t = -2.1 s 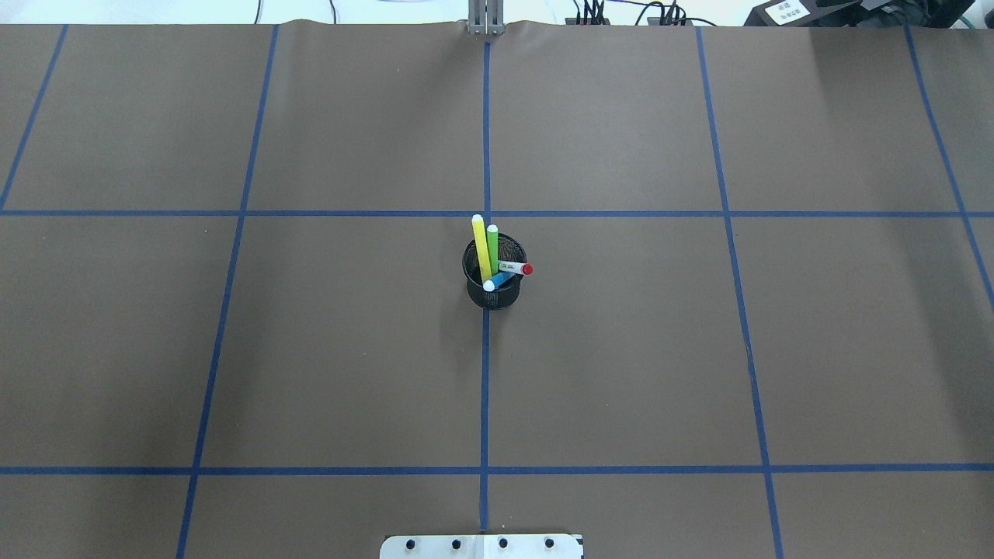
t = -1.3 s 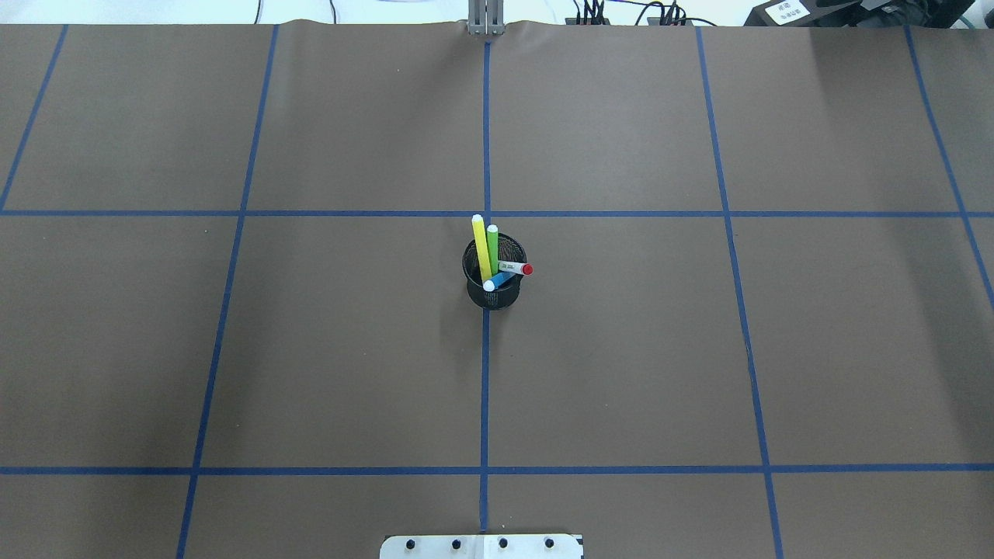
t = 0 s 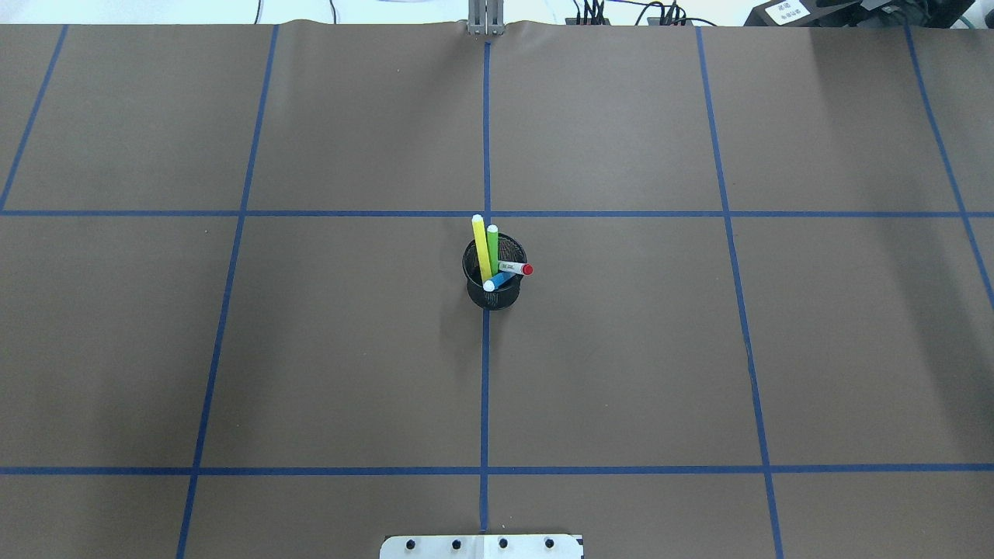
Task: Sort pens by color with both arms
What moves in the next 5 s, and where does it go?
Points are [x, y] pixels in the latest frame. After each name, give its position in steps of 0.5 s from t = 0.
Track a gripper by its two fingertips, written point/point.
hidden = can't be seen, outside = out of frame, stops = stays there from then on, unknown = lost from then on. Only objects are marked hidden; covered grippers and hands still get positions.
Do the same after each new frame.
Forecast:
robot's left gripper: outside outside outside outside outside/[9, 146] stops
robot's right gripper: outside outside [897, 132]/[955, 130] [759, 153]/[817, 148] [629, 188]/[695, 202] [518, 202]/[585, 224] [463, 248]/[529, 270] [459, 266]/[514, 283] [465, 276]/[507, 289] stops

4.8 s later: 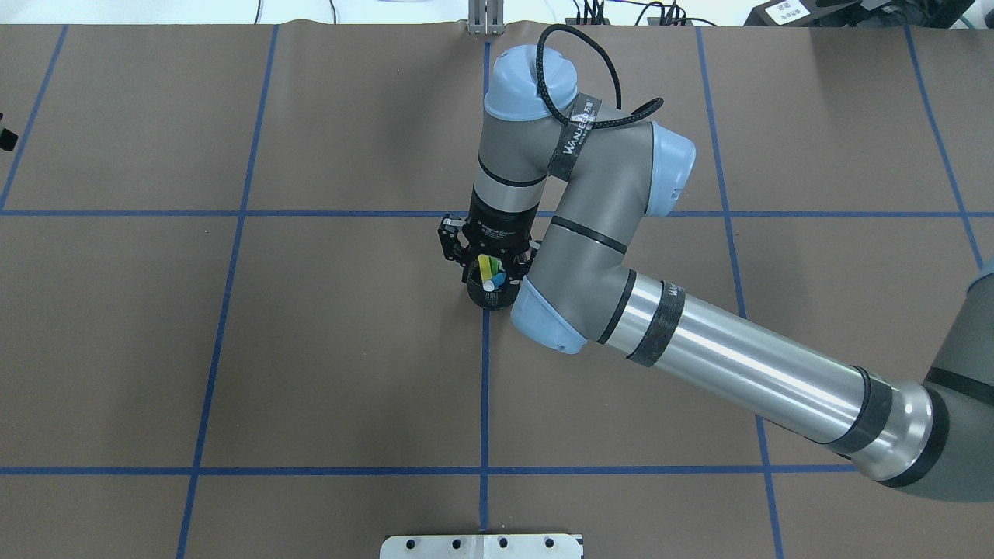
robot's right gripper: [468, 279]/[503, 289] [470, 281]/[505, 292] [477, 285]/[504, 292] [477, 286]/[500, 292] [475, 287]/[498, 294] [476, 293]/[496, 299] [484, 295]/[496, 299] [486, 295]/[499, 299] [483, 301]/[498, 305] [487, 262]/[501, 267] [518, 135]/[532, 139]

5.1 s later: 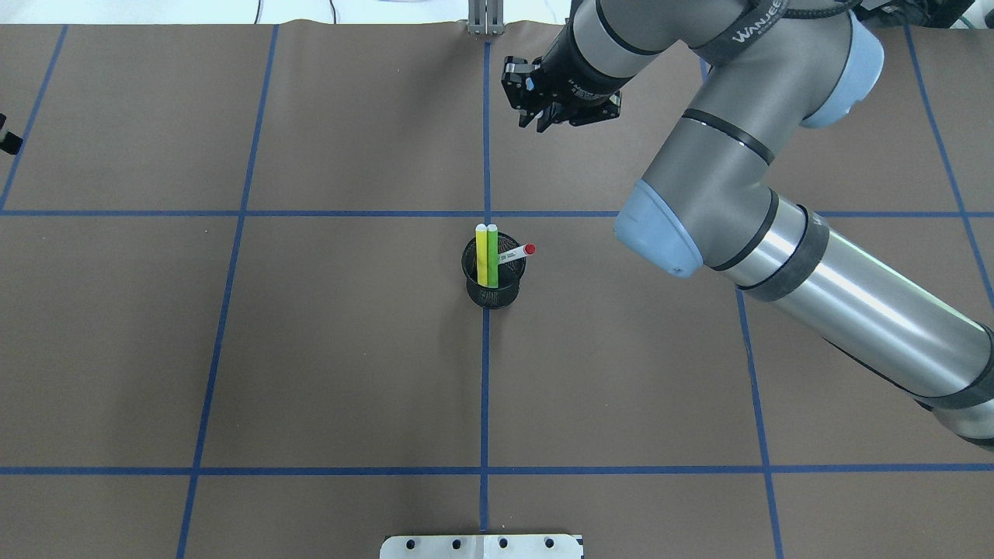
blue pen: hidden [559, 31] hidden hidden hidden hidden [559, 115] stops
robot's left gripper: outside/[17, 149] outside/[18, 149] outside/[19, 148] outside/[22, 144] outside/[28, 136] outside/[44, 116] [57, 90]/[118, 90] [215, 111]/[277, 102] [331, 174]/[394, 147] [404, 215]/[463, 180] [439, 229]/[496, 195]
robot's right gripper: [525, 120]/[539, 124] [550, 71]/[562, 73] [552, 106]/[562, 106] [554, 127]/[565, 127] [556, 134]/[567, 132] [531, 126]/[572, 121] [540, 89]/[594, 89] [581, 65]/[639, 74] [620, 78]/[677, 91] [633, 87]/[691, 101] [635, 85]/[693, 100]

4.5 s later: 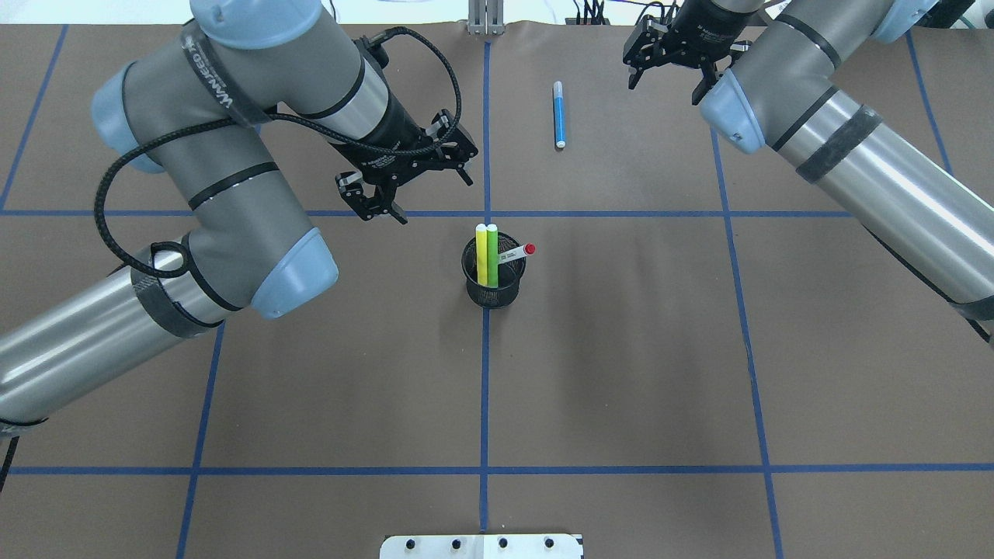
robot's left gripper: [405, 215]/[464, 181] [440, 229]/[496, 195] [462, 244]/[514, 207] [487, 241]/[528, 192] [508, 237]/[542, 183] [504, 254]/[536, 200] [505, 261]/[530, 206] [518, 274]/[540, 224] [523, 274]/[540, 235] [524, 272]/[539, 240] [528, 265]/[535, 251]

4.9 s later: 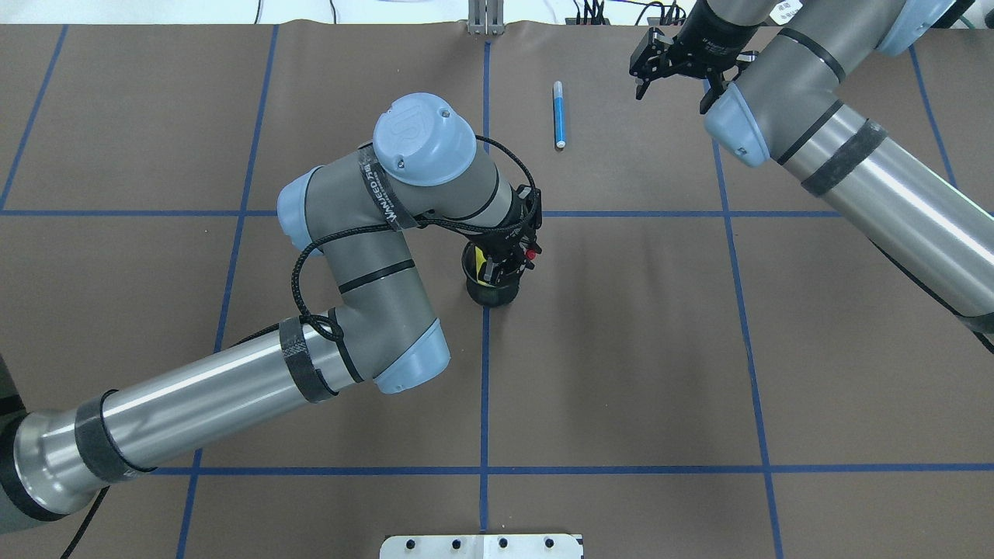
white marker with red cap: [511, 258] [515, 255] [518, 252] [522, 249] [491, 168] [477, 89] [481, 63] [492, 65] hidden hidden hidden
robot's left gripper: [528, 265]/[535, 250] [532, 270]/[538, 259] [536, 280]/[542, 268] [541, 272]/[548, 259] [507, 188]/[518, 176] [476, 103]/[489, 94] [478, 79]/[489, 73] [491, 102]/[502, 100] [498, 126]/[508, 125] [502, 130]/[513, 129] [507, 128]/[517, 127]
robot's right gripper: [640, 97]/[699, 110] [639, 96]/[698, 109] [638, 95]/[697, 108] [637, 94]/[696, 107] [635, 91]/[694, 103] [633, 86]/[692, 99] [632, 83]/[691, 96] stops

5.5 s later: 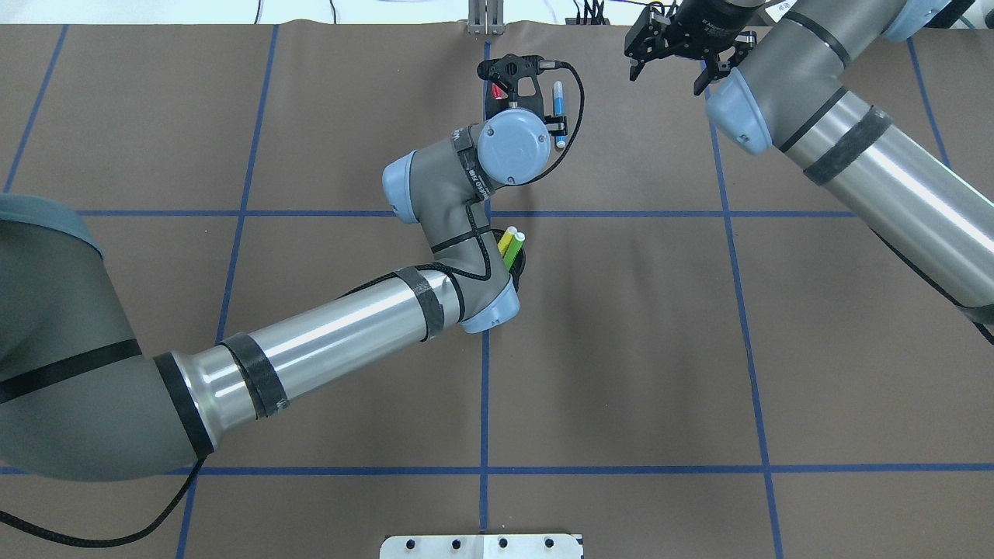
robot's left gripper: [499, 126]/[539, 122] [497, 106]/[550, 101] [450, 62]/[504, 55] [384, 35]/[437, 25] [321, 32]/[372, 18] [314, 31]/[365, 16] [313, 30]/[364, 16] [314, 31]/[365, 17] stops
robot's right gripper: [634, 78]/[693, 91] [634, 79]/[693, 91] [627, 83]/[686, 95] [604, 113]/[662, 127] [568, 167]/[622, 176] [535, 207]/[585, 210] [519, 232]/[560, 231] [506, 246]/[542, 243] [509, 250]/[535, 247] [508, 247]/[531, 244] [508, 244]/[529, 241]

